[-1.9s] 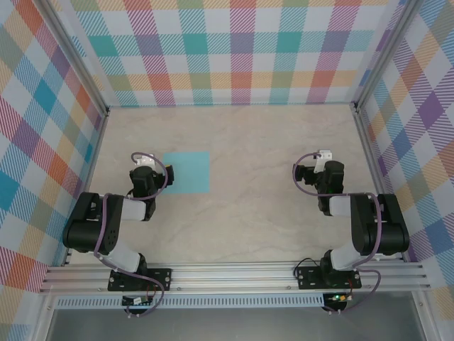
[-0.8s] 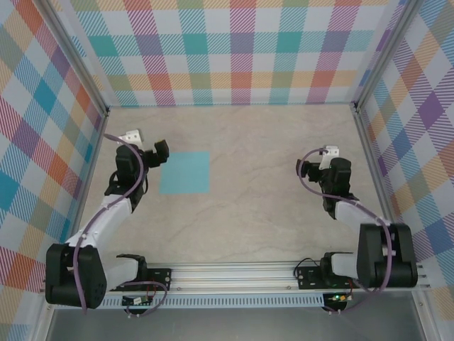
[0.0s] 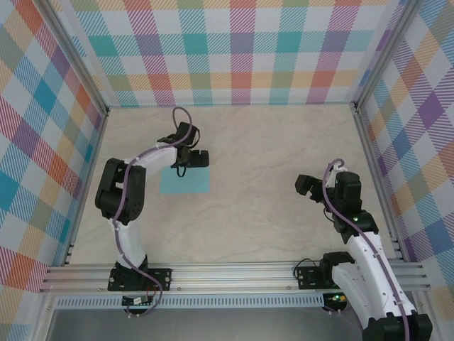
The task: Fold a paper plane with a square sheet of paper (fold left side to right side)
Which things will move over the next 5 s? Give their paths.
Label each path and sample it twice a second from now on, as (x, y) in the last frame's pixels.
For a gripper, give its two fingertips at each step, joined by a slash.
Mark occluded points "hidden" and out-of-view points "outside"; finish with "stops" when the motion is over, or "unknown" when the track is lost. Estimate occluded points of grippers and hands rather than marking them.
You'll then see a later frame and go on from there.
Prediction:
light blue paper sheet: (185, 173) (187, 175) (210, 189) (219, 194) (221, 196) (223, 198) (223, 197) (220, 196) (235, 178) (239, 159) (237, 155)
robot's left gripper: (183, 162)/(204, 162) (182, 171)/(201, 169) (203, 183)/(222, 183) (220, 194)/(240, 193) (206, 201)/(224, 196) (203, 206)/(219, 201) (203, 206)/(219, 201) (203, 207)/(219, 201) (186, 188)/(200, 179) (194, 162)/(202, 156) (216, 152)/(220, 154)
robot's right gripper: (300, 178)/(323, 184) (301, 179)/(323, 186) (300, 179)/(323, 186) (299, 181)/(321, 188) (262, 182)/(285, 185) (232, 178)/(255, 177) (226, 187)/(248, 185) (224, 193)/(236, 192) (233, 182)/(238, 182) (248, 156)/(250, 156) (248, 154)/(249, 153)

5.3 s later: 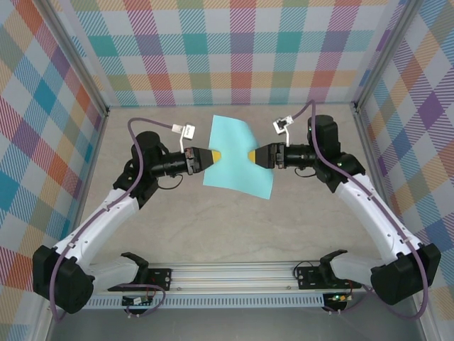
light blue paper sheet: (237, 157) (233, 181) (233, 184) (232, 184) (238, 185) (239, 184) stops
robot's left gripper: (220, 155)/(221, 156) (217, 179)/(217, 179) (215, 182)/(215, 182) (215, 181)/(220, 180) (231, 180)/(239, 177) (234, 182)/(241, 179) (236, 180)/(240, 179) (226, 182)/(235, 178) (228, 184)/(239, 181) (228, 187)/(236, 185) (228, 187)/(237, 185)
robot's right gripper: (249, 155)/(257, 153) (261, 174)/(282, 177) (248, 185)/(255, 188) (243, 187)/(250, 189) (243, 187)/(249, 189) (248, 171)/(257, 174) (240, 179)/(245, 182) (247, 184)/(247, 184) (250, 187)/(251, 187) (250, 186)/(255, 188) (263, 188)/(271, 190)

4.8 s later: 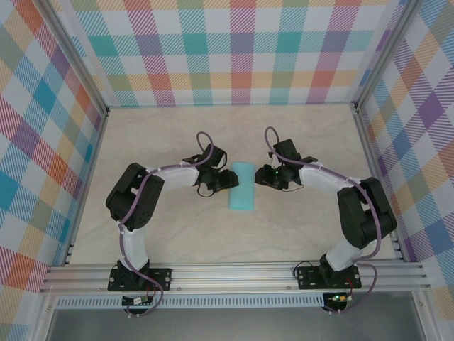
robot's left gripper: (228, 187)/(236, 185) (228, 187)/(237, 185) (228, 188)/(237, 185) (228, 188)/(238, 186) (228, 188)/(238, 186) (228, 188)/(238, 186) (228, 188)/(238, 186) (227, 184)/(239, 182) (242, 181)/(246, 180) (236, 189)/(240, 188) (226, 190)/(229, 189)
robot's right gripper: (257, 181)/(265, 183) (265, 194)/(272, 196) (265, 194)/(272, 196) (263, 192)/(269, 194) (252, 189)/(253, 190) (249, 190)/(250, 190) stops

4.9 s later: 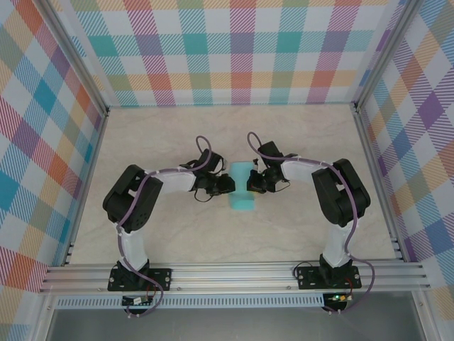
robot's left gripper: (229, 190)/(233, 189) (233, 184)/(235, 183) (237, 188)/(240, 188) (237, 189)/(239, 189) (237, 189)/(239, 189) (235, 193)/(237, 193) (233, 201)/(236, 201) (237, 210)/(239, 211) (232, 217)/(235, 218) (241, 198)/(243, 198) (241, 200)/(243, 199)
robot's right gripper: (248, 191)/(249, 191) (248, 191)/(249, 191) (248, 191)/(249, 191) (247, 174)/(248, 174) (240, 175)/(241, 175) (240, 177)/(240, 177) (240, 178)/(240, 178) (240, 178)/(240, 178) (240, 178)/(240, 178) (240, 178)/(240, 178) (241, 168)/(246, 170)

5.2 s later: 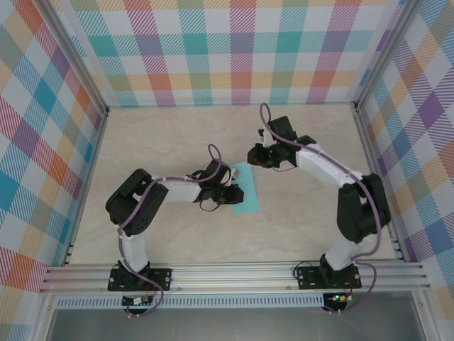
robot's left gripper: (241, 199)/(243, 199) (240, 199)/(242, 199) (240, 199)/(243, 199) (240, 196)/(242, 196) (236, 190)/(237, 190) (232, 181)/(233, 180) (231, 174)/(233, 173) (222, 164)/(223, 163) (234, 173)/(236, 172) (235, 172)/(237, 171) (232, 170)/(234, 169)
robot's right gripper: (248, 161)/(251, 162) (254, 206)/(254, 206) stops

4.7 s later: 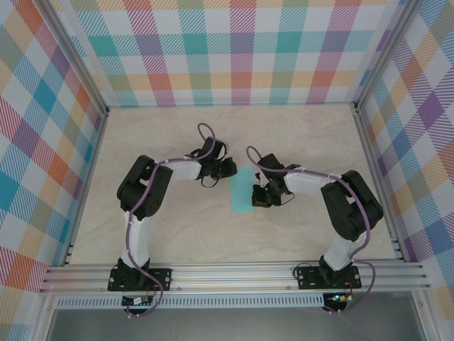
robot's left gripper: (233, 170)/(234, 170) (228, 164)/(229, 163) (215, 160)/(219, 158) (231, 180)/(235, 179) (231, 180)/(235, 179) (231, 182)/(235, 181) (231, 182)/(236, 181) (231, 182)/(235, 181) (227, 180)/(236, 179) (247, 201)/(258, 209) (247, 197)/(261, 208)
robot's right gripper: (255, 205)/(256, 205) (255, 205)/(256, 205) (251, 201)/(258, 201) (255, 184)/(270, 188) (253, 191)/(269, 196) (255, 193)/(271, 198) (253, 186)/(263, 193) (248, 193)/(258, 199) (246, 184)/(253, 189) (243, 177)/(248, 181) (244, 179)/(249, 183)

